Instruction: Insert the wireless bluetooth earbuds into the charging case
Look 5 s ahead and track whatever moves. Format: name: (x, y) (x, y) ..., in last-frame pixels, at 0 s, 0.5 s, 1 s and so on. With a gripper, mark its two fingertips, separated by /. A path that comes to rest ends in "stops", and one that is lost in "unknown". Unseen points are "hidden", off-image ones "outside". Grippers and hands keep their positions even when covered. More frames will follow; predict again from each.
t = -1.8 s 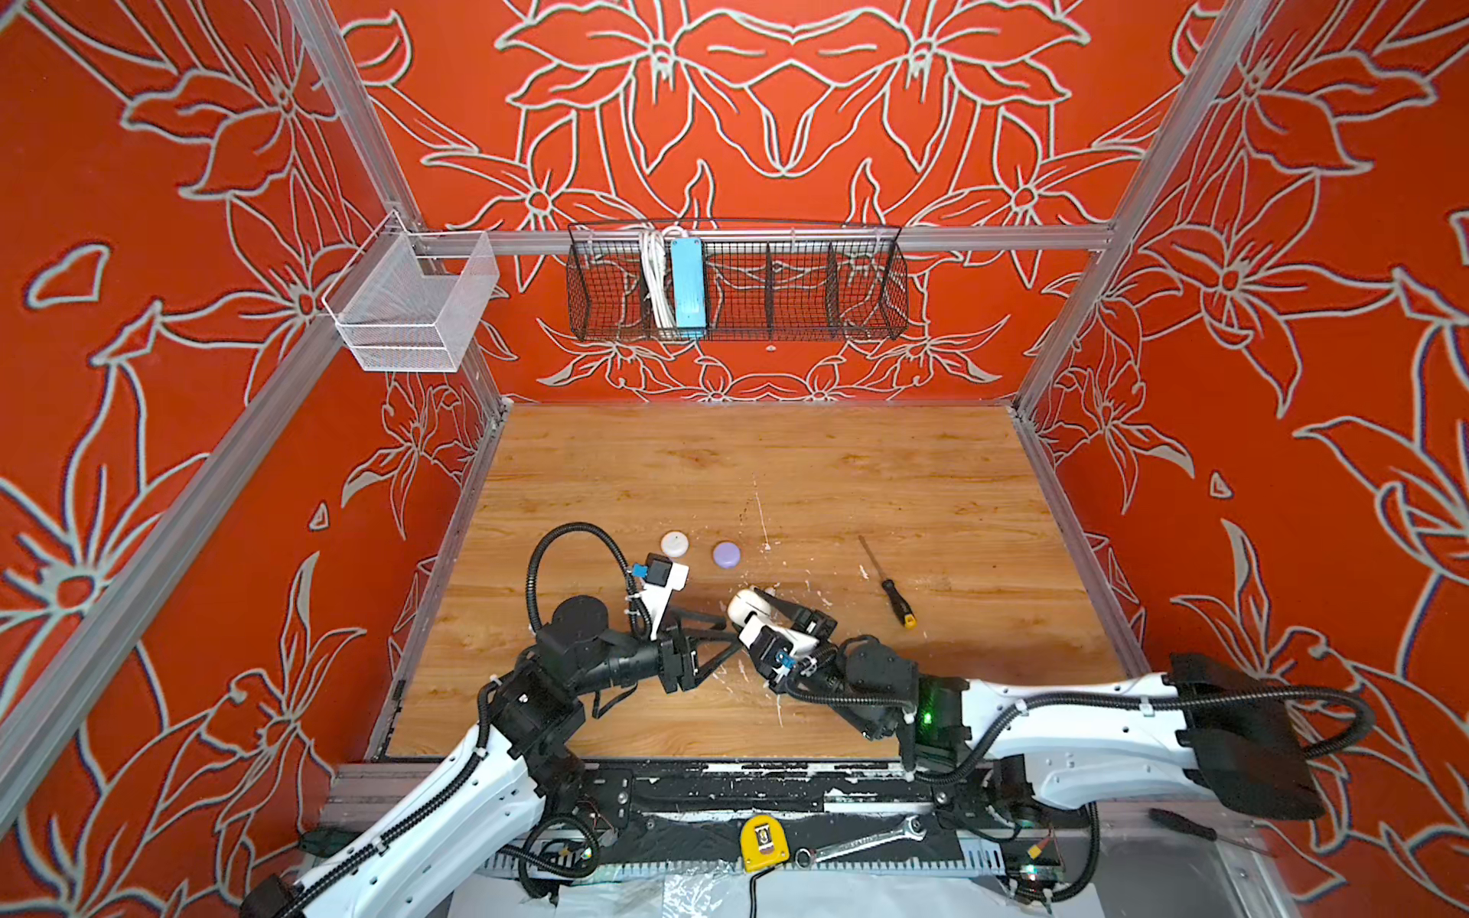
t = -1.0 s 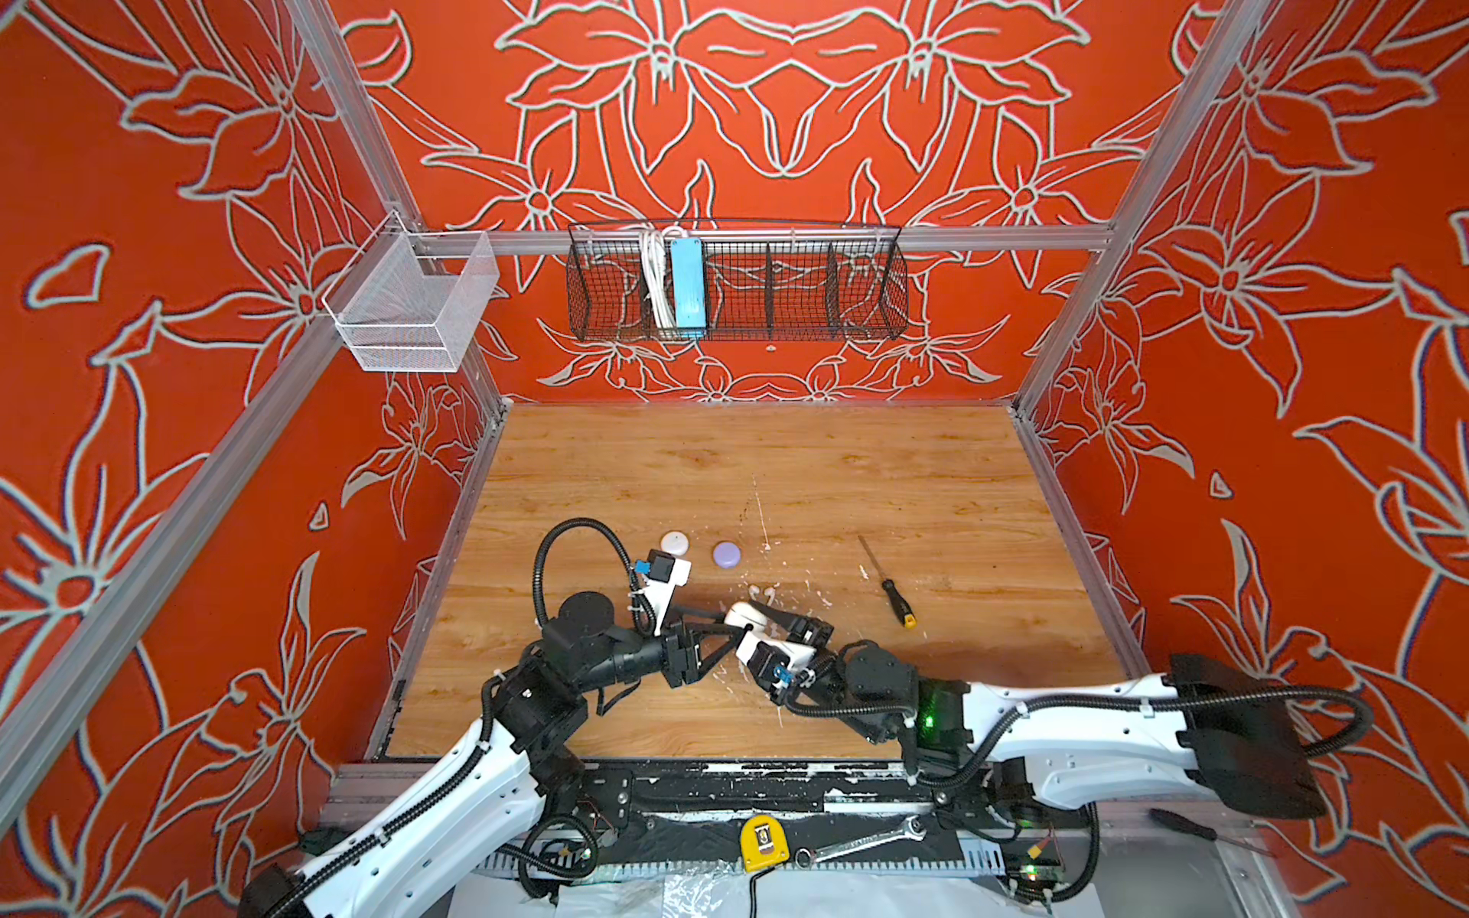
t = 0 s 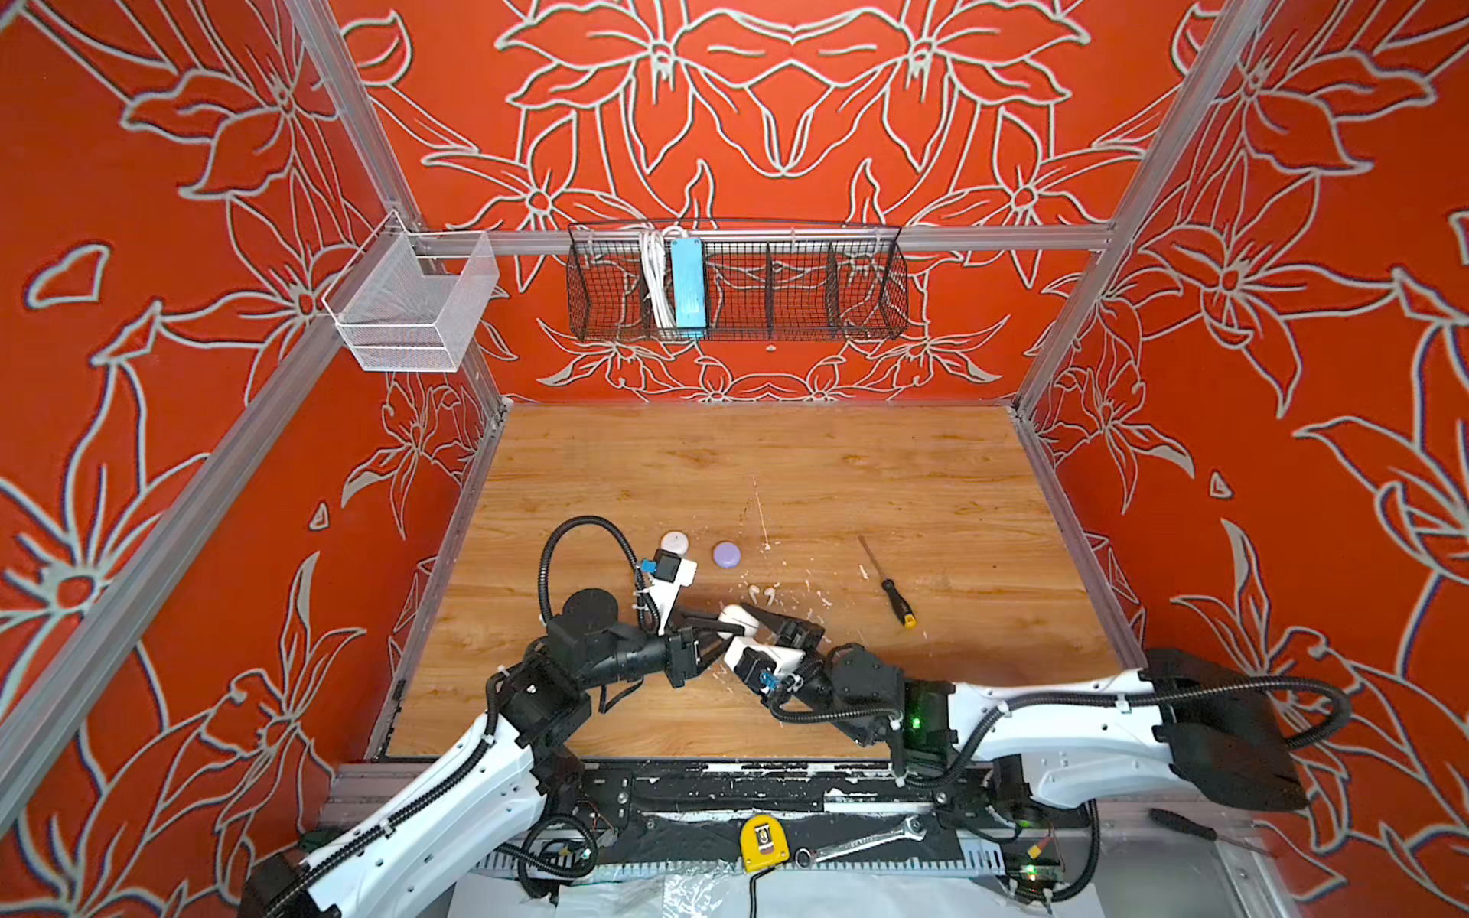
white charging case: (737, 620) (732, 593) (720, 580) (720, 602) (732, 641) (734, 654) (732, 645) (736, 647) (737, 647) (737, 643) (736, 631)
left gripper: (739, 622)/(744, 631) (734, 596)/(740, 605) (721, 580)/(729, 592) (719, 598)/(727, 614) (728, 635)/(733, 655) (730, 645)/(734, 666) (728, 636)/(735, 657) (731, 639)/(738, 660) (732, 639)/(739, 661) (731, 634)/(739, 656) (729, 624)/(739, 644)
right gripper: (741, 604)/(728, 638) (751, 587)/(724, 645) (784, 586)/(755, 660) (783, 599)/(763, 669) (748, 615)/(742, 670) (737, 620)/(739, 670) (738, 623)/(738, 664) (759, 602)/(755, 645) (756, 605)/(754, 649) stops

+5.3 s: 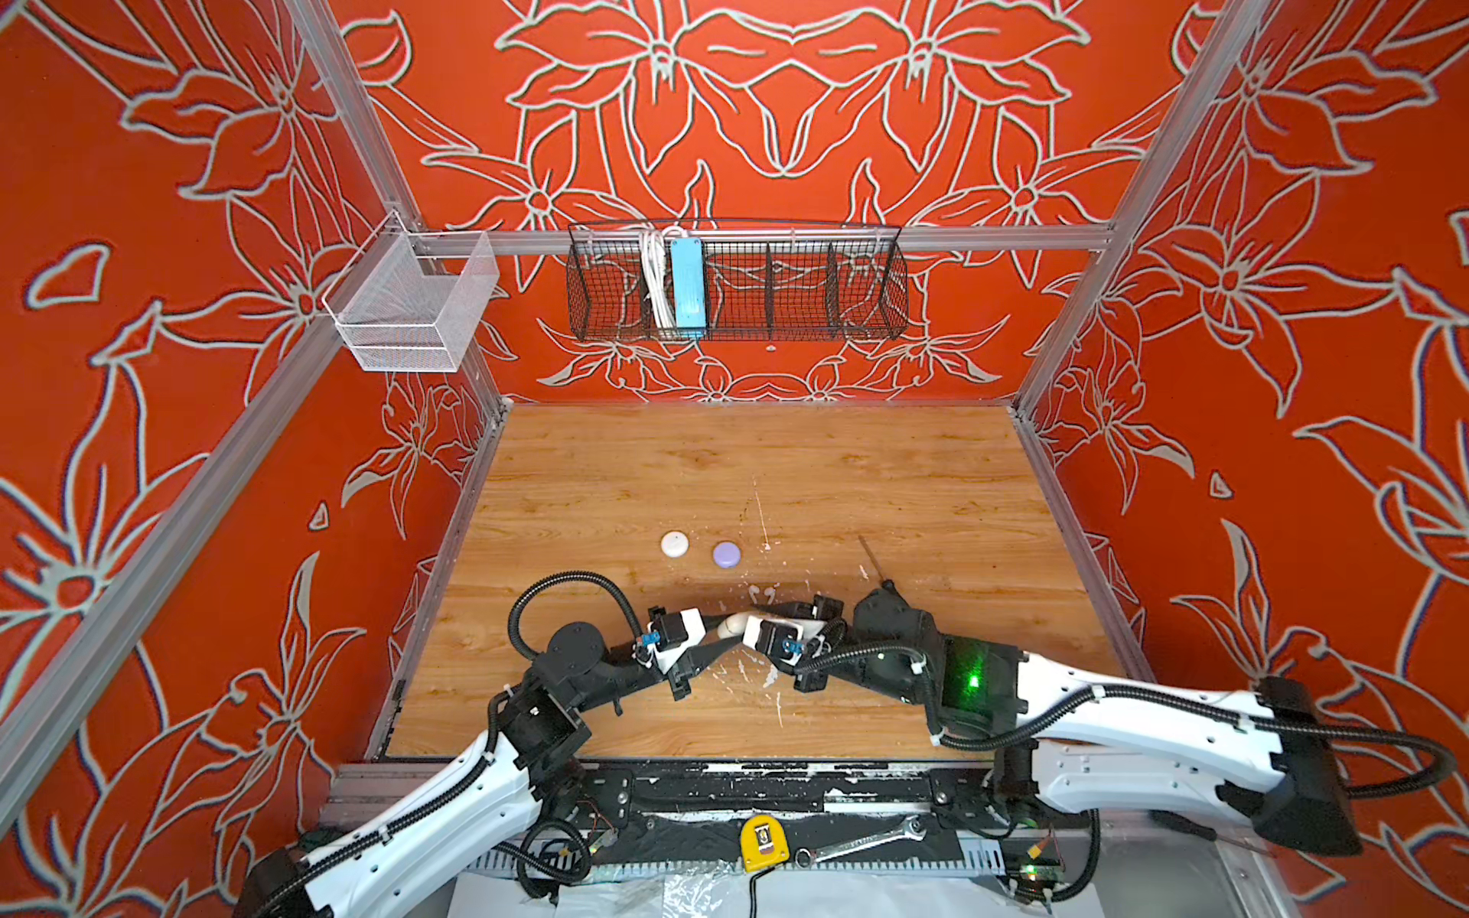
right gripper: (748, 604)/(748, 640) (769, 588)/(762, 627) (779, 581)/(770, 631) (771, 603)/(763, 645) (760, 629)/(753, 661) (751, 627)/(744, 658) (757, 595)/(751, 626) (779, 566)/(769, 603) (794, 590)/(774, 640) (764, 599)/(745, 641) (753, 606)/(738, 644)

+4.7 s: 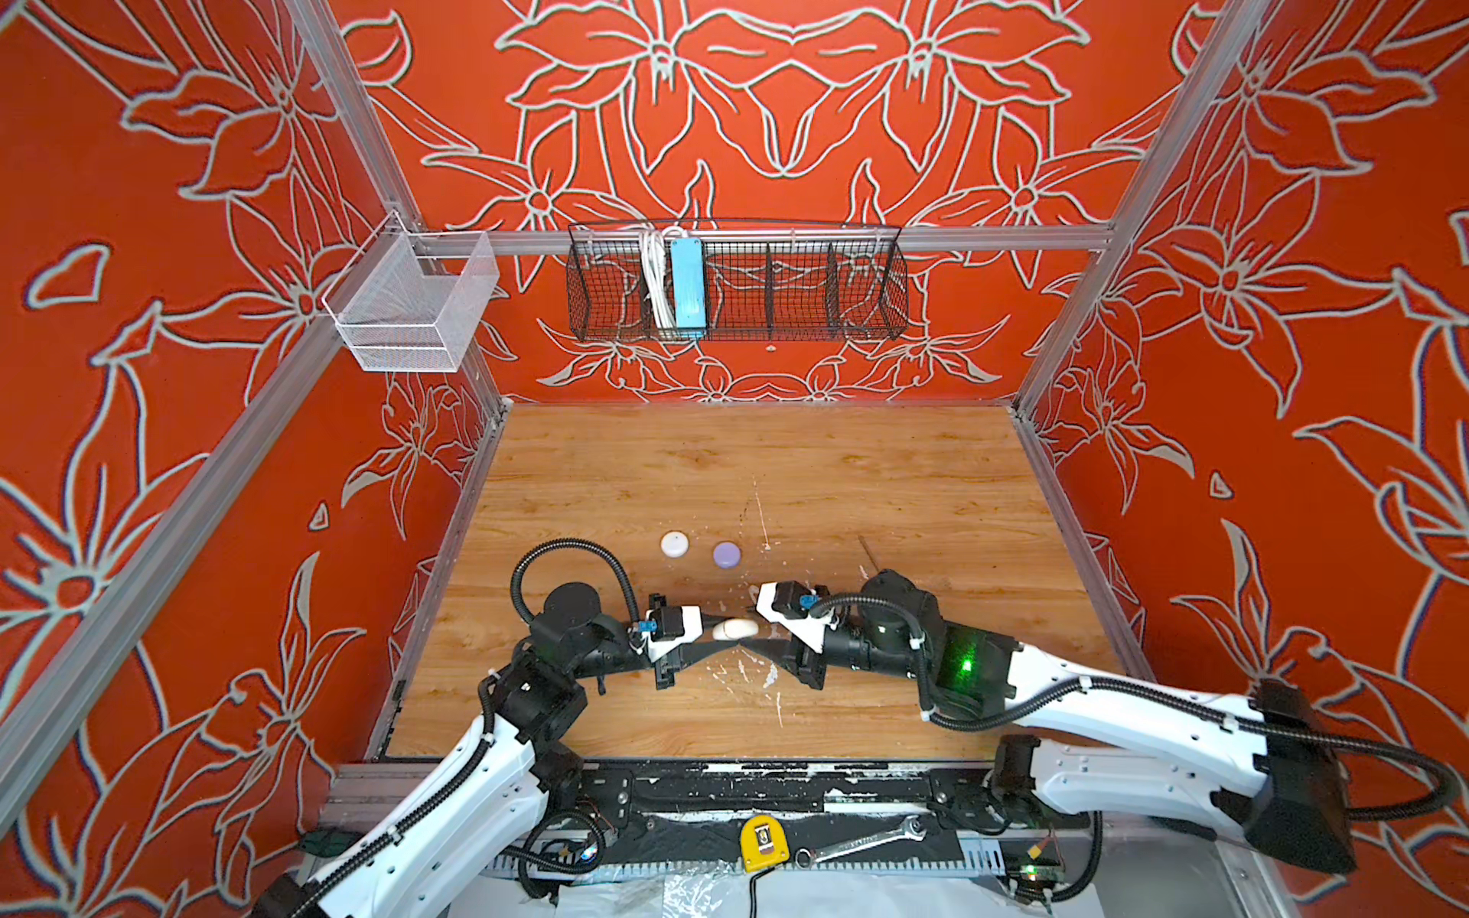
white charging case: (734, 629) (734, 634) (736, 634) (739, 629) (741, 604) (725, 590) (696, 582) (684, 578) stops
left gripper: (730, 620)/(737, 643) (730, 625)/(737, 648) (730, 628)/(737, 651) (732, 624)/(739, 647) (732, 601)/(741, 624) (718, 590)/(728, 608) (691, 585)/(701, 602) (679, 583)/(691, 599) stops
right gripper: (755, 604)/(739, 643) (752, 607)/(737, 644) (758, 590)/(741, 630) (764, 576)/(746, 617) (801, 535)/(769, 569) (819, 519)/(790, 553) (787, 565)/(775, 586) (772, 587)/(766, 605) (771, 592)/(762, 610) stops

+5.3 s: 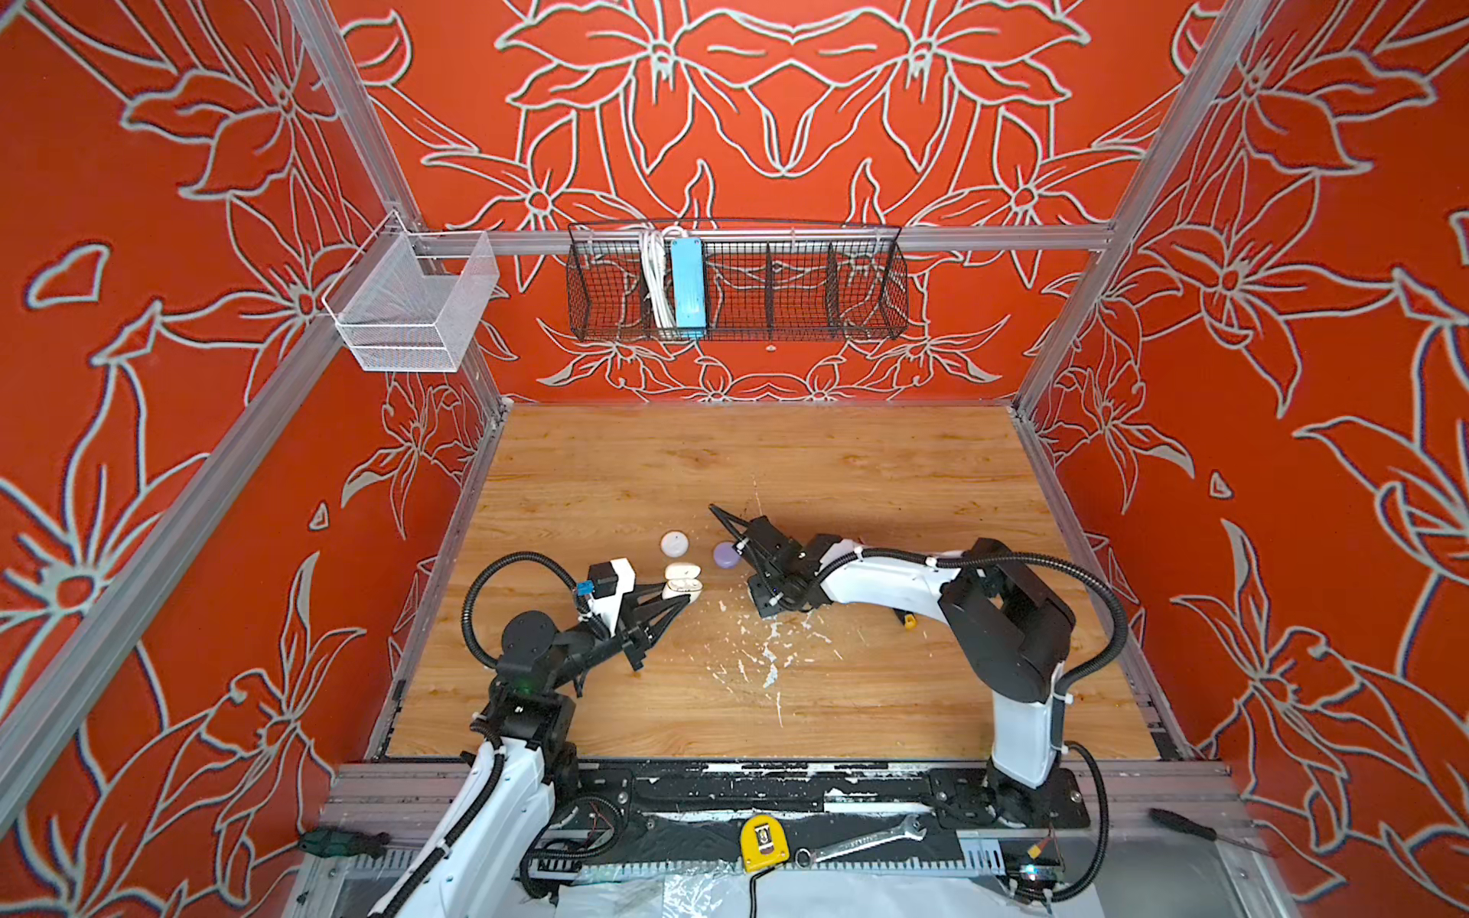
white charging case: (682, 578) (682, 581) (682, 581) (674, 562) (665, 554) (656, 555) (649, 556) stops
white wireless earbud: (771, 599) hidden hidden hidden hidden (670, 542) (667, 545) (661, 551) stops
left gripper: (677, 583)/(689, 599) (677, 585)/(689, 601) (677, 585)/(689, 601) (668, 566)/(682, 583) (658, 559)/(674, 575) (650, 561)/(668, 577) (645, 564)/(663, 579) stops
right gripper: (774, 599)/(767, 613) (769, 599)/(764, 613) (774, 601)/(769, 615) (730, 556)/(722, 568) (698, 524)/(689, 535) (682, 524)/(673, 535) (675, 535)/(665, 547) (670, 539)/(659, 553) (668, 535)/(656, 549) (661, 535)/(650, 546) (669, 543)/(659, 554)

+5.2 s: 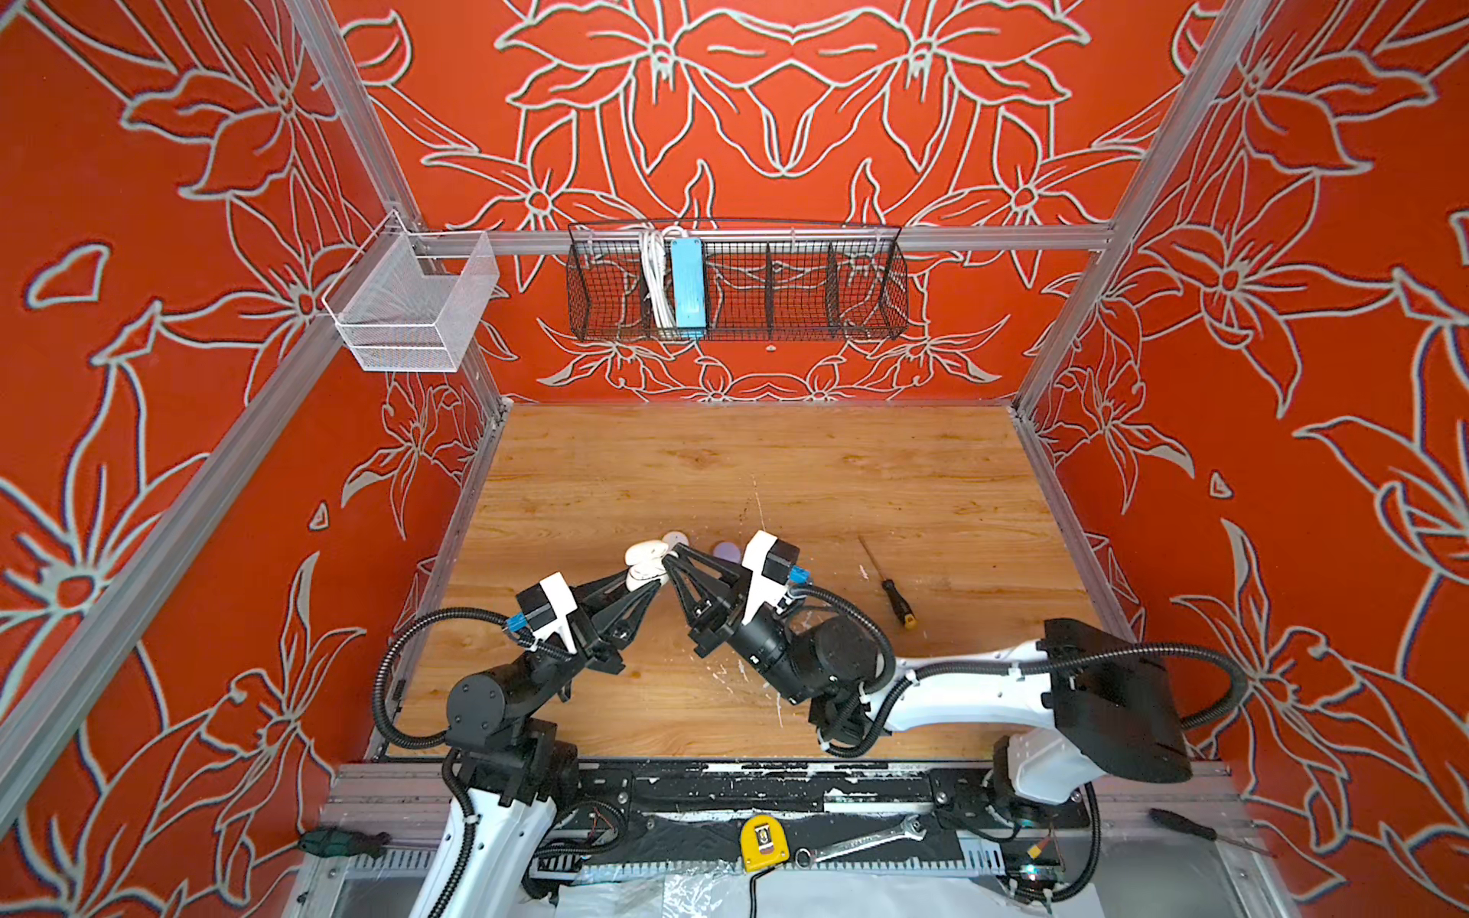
white charging case: (647, 562) (652, 567) (654, 576) (657, 578) (662, 581) (667, 595) stops
left gripper: (640, 569)/(659, 583) (645, 574)/(666, 588) (645, 583)/(666, 597) (649, 583)/(667, 601) (655, 588)/(671, 602) (660, 601)/(676, 614) stops
right gripper: (673, 546)/(663, 558) (679, 553)/(668, 565) (682, 569)/(673, 581) (699, 571)/(689, 580) (775, 537)/(755, 547) (758, 568)/(745, 584) (750, 593)/(741, 611) (751, 590)/(743, 607) (751, 590)/(744, 606) (750, 589)/(743, 605) (745, 580)/(738, 594)

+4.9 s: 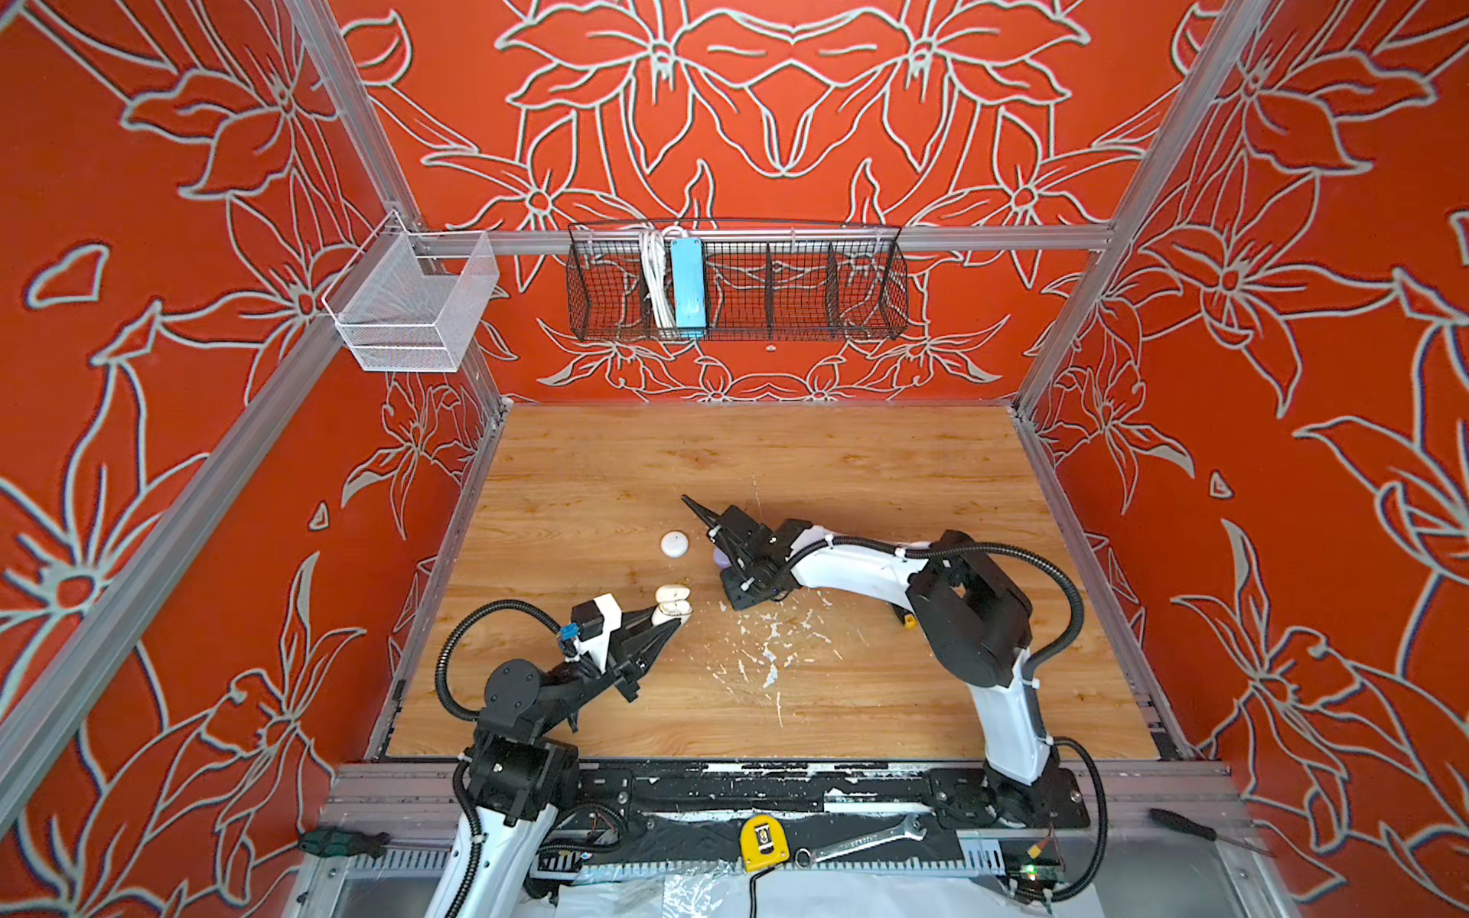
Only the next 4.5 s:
white charging case: (670, 604) (659, 585) (659, 572) (659, 586) (653, 578) (648, 576) (646, 574) stops
white wireless earbud: (746, 585) hidden (679, 571) (665, 567) (661, 567) (653, 573) (649, 572) (643, 574) (645, 576) hidden
left gripper: (663, 608)/(679, 622) (652, 590)/(668, 604) (650, 576)/(668, 591) (652, 588)/(670, 606) (644, 584)/(664, 600) (639, 583)/(657, 601) (635, 583)/(653, 601) stops
right gripper: (746, 588)/(739, 604) (744, 551)/(734, 558) (688, 563)/(679, 572) (674, 554)/(663, 565) (670, 555)/(661, 567) (664, 561)/(653, 573) (658, 561)/(647, 572) (652, 560)/(643, 571) (659, 565)/(647, 576) (663, 565)/(647, 581)

